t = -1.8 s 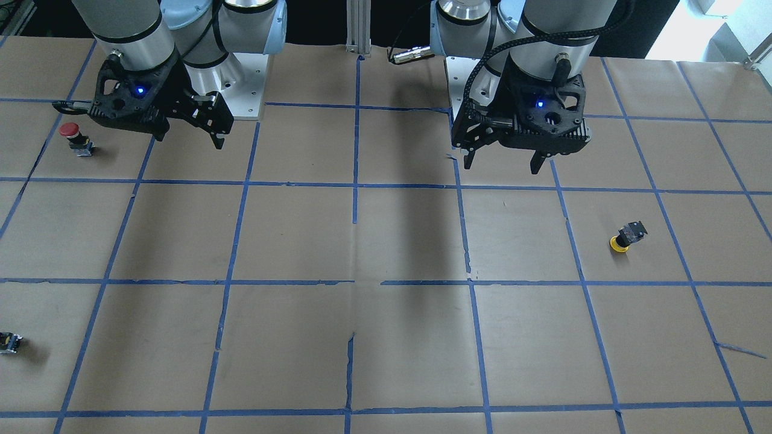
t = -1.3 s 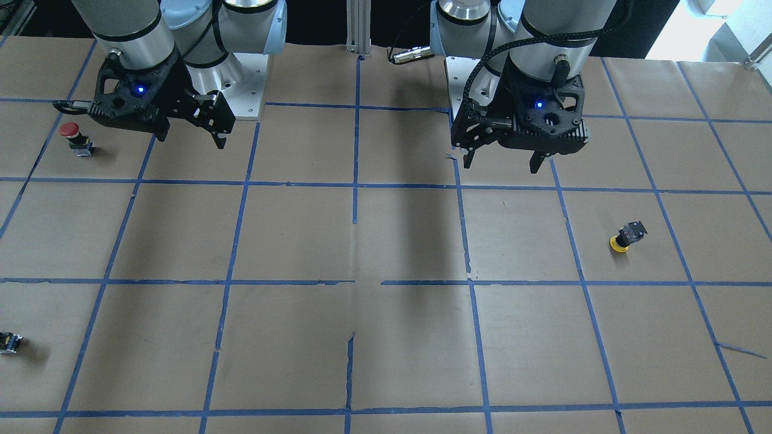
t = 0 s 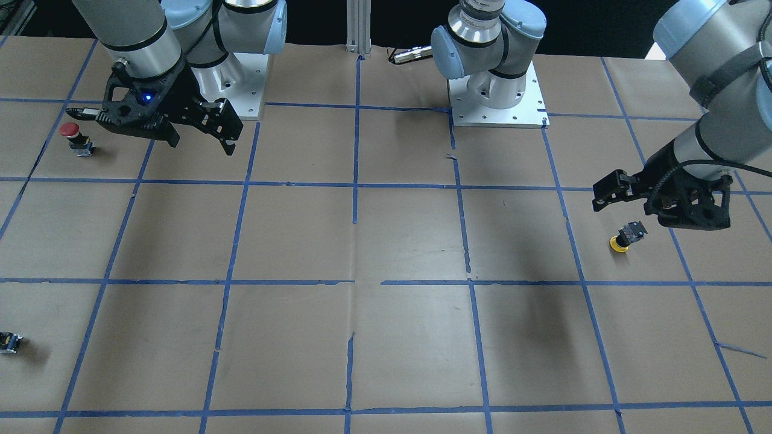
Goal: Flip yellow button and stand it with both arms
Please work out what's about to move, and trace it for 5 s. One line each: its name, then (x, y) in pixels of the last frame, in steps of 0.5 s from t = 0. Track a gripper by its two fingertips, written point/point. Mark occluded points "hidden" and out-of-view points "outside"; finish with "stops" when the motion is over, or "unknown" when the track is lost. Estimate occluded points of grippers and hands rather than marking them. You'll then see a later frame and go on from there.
yellow push button: (627, 236) (627, 236) (627, 236) (627, 236) (627, 236) (627, 236) (563, 232) (495, 228) (426, 224) (363, 205) (332, 189)
robot's left gripper: (647, 213)/(601, 210) (665, 225)/(623, 218) (664, 234)/(625, 228) (653, 239)/(617, 236) (641, 239)/(625, 238) (642, 238)/(628, 237) (618, 234)/(605, 231) (550, 235)/(540, 230) (450, 233)/(443, 226) (385, 216)/(381, 207) (341, 200)/(338, 189)
robot's right gripper: (229, 151)/(179, 143) (226, 157)/(174, 151) (240, 170)/(189, 168) (239, 214)/(188, 212) (233, 237)/(177, 236) (228, 232)/(169, 230) (218, 198)/(159, 192) (225, 182)/(168, 177) (218, 185)/(163, 179) (206, 184)/(160, 173) (226, 190)/(194, 176)

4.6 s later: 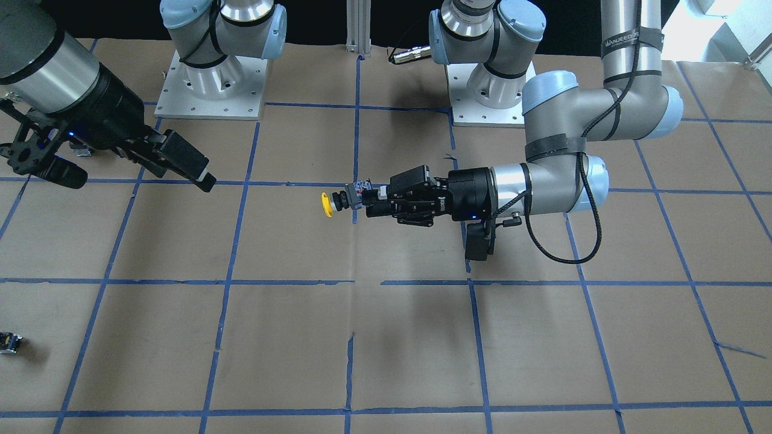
yellow push button: (346, 199) (327, 185) (308, 171) (295, 161) (289, 154) (284, 149) (283, 147) (277, 147) (257, 151) (214, 160) (123, 178)
robot's left gripper: (370, 211)/(366, 201) (332, 195)/(330, 183) (317, 183)/(315, 171) (312, 179)/(312, 167) (308, 175)/(308, 162) (299, 168)/(299, 154) (298, 166)/(298, 152) (297, 165)/(297, 151) (299, 169)/(299, 147) (307, 170)/(307, 130) (316, 177)/(304, 139)
robot's right gripper: (210, 185)/(167, 172) (232, 191)/(204, 176) (244, 192)/(224, 170) (254, 169)/(234, 146) (262, 165)/(242, 142) (272, 163)/(255, 142) (268, 163)/(252, 143) (267, 159)/(259, 149) (263, 160)/(255, 150) (196, 176)/(191, 166) (104, 187)/(89, 183)

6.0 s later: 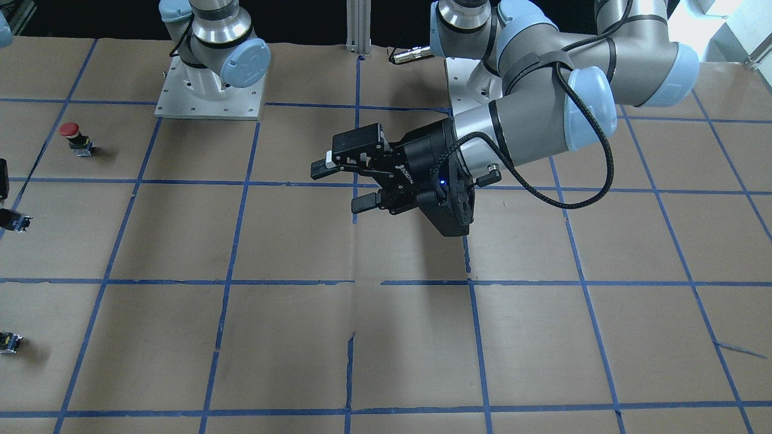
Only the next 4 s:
yellow push button: (6, 218) (17, 223) (28, 227) (37, 230) (43, 229) (49, 227) stops
robot's left gripper: (354, 207)/(316, 178) (401, 195)/(354, 173) (467, 182)/(413, 170) (495, 177)/(439, 166) (501, 176)/(445, 166) (523, 161)/(466, 157) (528, 148)/(473, 145) stops
robot's right gripper: (8, 225)/outside (31, 237)/(6, 244) (43, 235)/(19, 241) (38, 228)/(14, 234) (50, 226)/(23, 233) (48, 215)/outside (28, 204)/outside (71, 161)/(14, 158) (192, 140)/(136, 132)

